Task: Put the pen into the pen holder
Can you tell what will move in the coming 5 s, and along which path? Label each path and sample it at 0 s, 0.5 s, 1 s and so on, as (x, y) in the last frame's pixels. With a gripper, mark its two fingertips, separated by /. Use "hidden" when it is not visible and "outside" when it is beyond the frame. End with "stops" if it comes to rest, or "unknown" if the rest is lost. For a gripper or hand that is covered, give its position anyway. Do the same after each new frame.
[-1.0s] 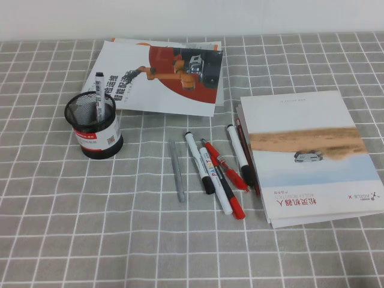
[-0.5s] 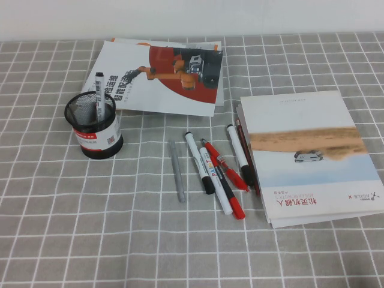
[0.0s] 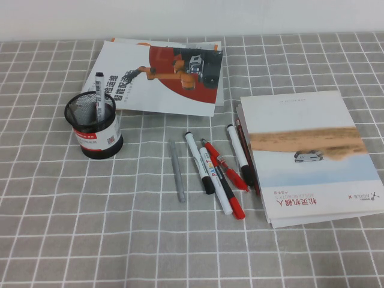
white marker with black cap: (200, 163) (200, 163) (200, 163) (200, 163) (200, 163) (199, 163) (199, 163) (179, 144) (115, 85) (65, 48) (75, 71)
robot's right gripper: outside outside outside (373, 225)/(373, 225) (244, 172)/(244, 172) (191, 172)/(201, 167) (194, 173)/(206, 168) (197, 176)/(202, 174) (110, 105)/(116, 104) (67, 82)/(73, 80) (72, 95)/(94, 87)

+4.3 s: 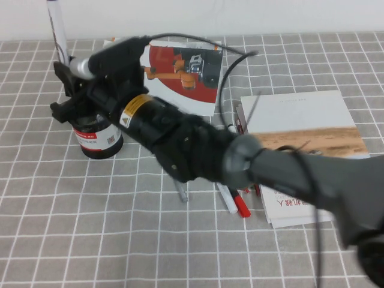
white marker with black cap: (61, 39) (71, 62) (81, 85) (91, 109) stops
robot's right gripper: (61, 67)/(68, 65) (71, 88)/(86, 83) (64, 73)/(66, 72) (103, 121)/(103, 121) (187, 213)/(187, 213) (262, 215)/(262, 215) outside outside outside outside outside

